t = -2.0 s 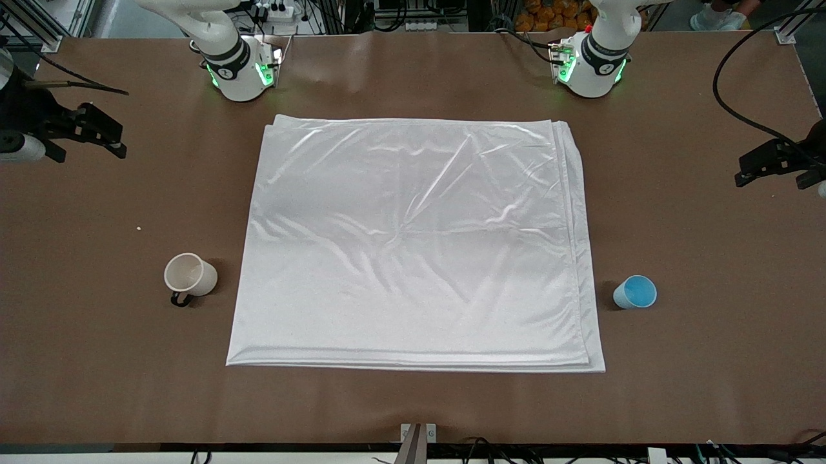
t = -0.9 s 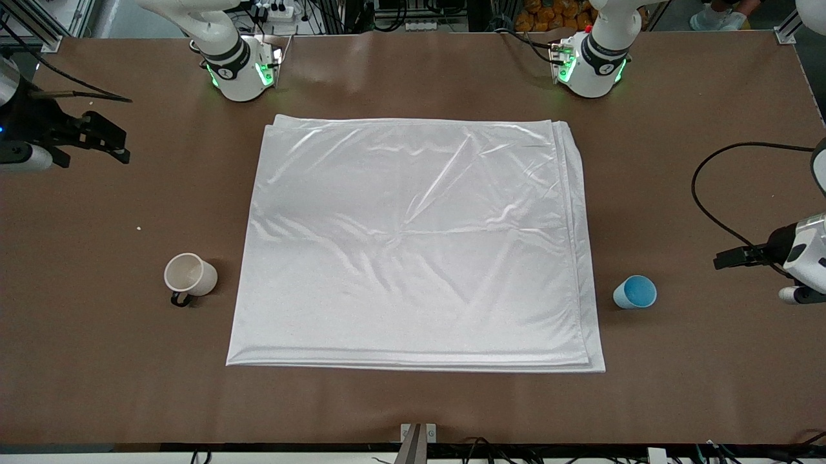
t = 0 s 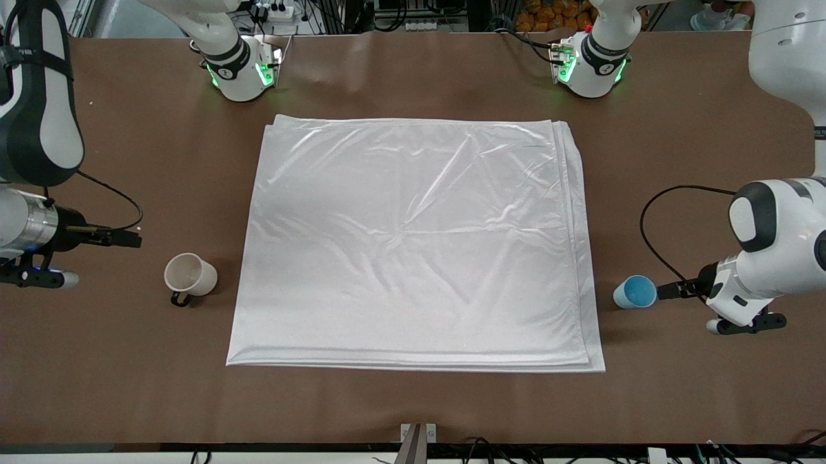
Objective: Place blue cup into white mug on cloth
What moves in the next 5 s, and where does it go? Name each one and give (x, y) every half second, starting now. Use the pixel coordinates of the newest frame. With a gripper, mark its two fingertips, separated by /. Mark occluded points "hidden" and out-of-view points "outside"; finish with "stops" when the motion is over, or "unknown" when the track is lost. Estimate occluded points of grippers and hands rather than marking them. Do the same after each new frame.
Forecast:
white mug: (191, 277) (191, 277) (191, 277) (191, 277) (192, 277) (191, 271) (214, 260) (270, 253) (327, 251) (370, 245) (391, 248)
blue cup: (635, 293) (635, 293) (635, 293) (635, 293) (635, 293) (635, 293) (635, 293) (640, 296) (651, 295) (653, 283) (651, 268)
robot's left gripper: (661, 296)/(699, 291) (646, 295)/(681, 290) (644, 292)/(679, 287) (641, 293)/(675, 288) (637, 293)/(671, 287) (638, 293)/(666, 288) (641, 292)/(659, 289) (650, 295)/(651, 295) (663, 297)/(664, 296) (668, 286)/(670, 286) (660, 269)/(661, 269)
robot's right gripper: (96, 237)/(138, 242) (117, 259)/(153, 271) (144, 284)/(176, 297) (153, 291)/(185, 303) (178, 293)/(194, 299) (186, 290)/(190, 291) (210, 281)/(214, 282) (265, 271)/(269, 273) (319, 273)/(321, 275) (357, 266)/(360, 268) (375, 267)/(378, 269)

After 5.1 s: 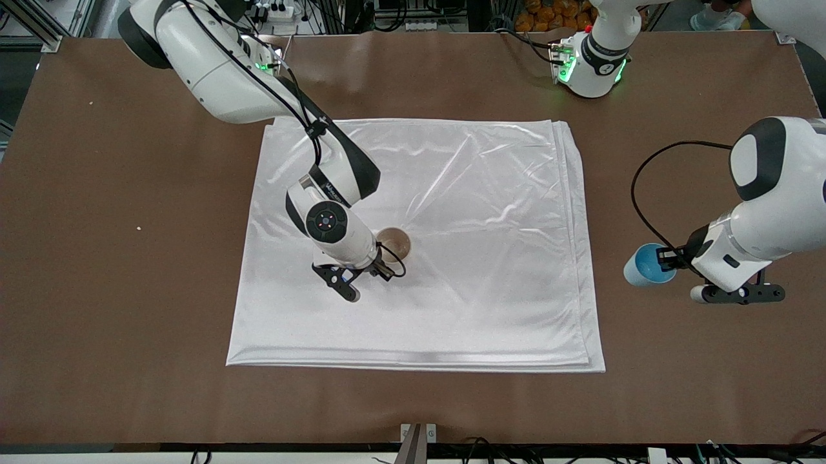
blue cup: (650, 266) (652, 262) (570, 248) (487, 235) (426, 231) (400, 233) (394, 239) (394, 241) stops
robot's left gripper: (664, 267)/(665, 267) (666, 263)/(668, 263) (593, 249)/(594, 249) (503, 230)/(505, 230) (435, 229)/(437, 229) (414, 230)/(416, 230) (408, 237)/(410, 237) (404, 234)/(406, 234) (393, 238)/(416, 236) (422, 240)/(463, 232) (565, 211)/(614, 198)
robot's right gripper: (378, 267)/(381, 269) (373, 261)/(389, 275) (322, 272)/(351, 290) (234, 278)/(269, 289) (216, 259)/(254, 265) (207, 224)/(246, 229) (188, 197)/(230, 201) (135, 184)/(184, 188) (101, 175)/(155, 177) (78, 177)/(132, 176) (83, 181)/(139, 178)

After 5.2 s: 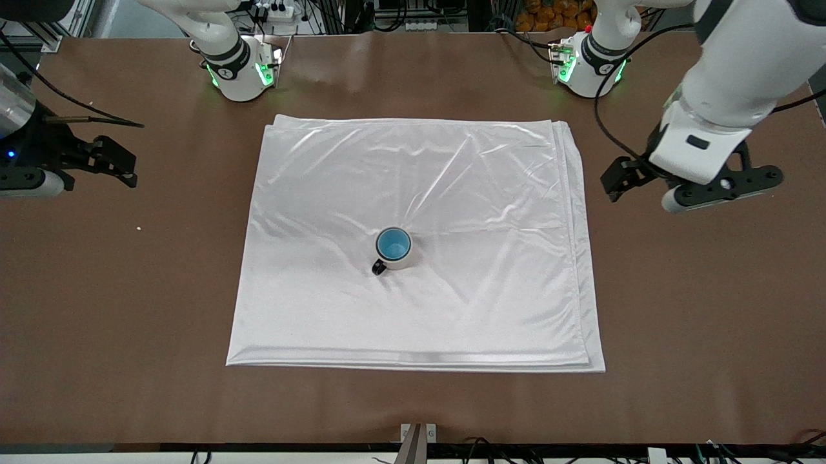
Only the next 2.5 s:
robot's left gripper: (613, 198)/(665, 185) (671, 185)/(725, 172) (703, 188)/(754, 177) (708, 175)/(761, 164) (706, 164)/(760, 154) (696, 161)/(751, 154)
robot's right gripper: (76, 185)/(133, 183) (81, 191)/(136, 188) (79, 193)/(134, 190) (78, 192)/(133, 189) (71, 190)/(125, 189) (60, 190)/(113, 191)

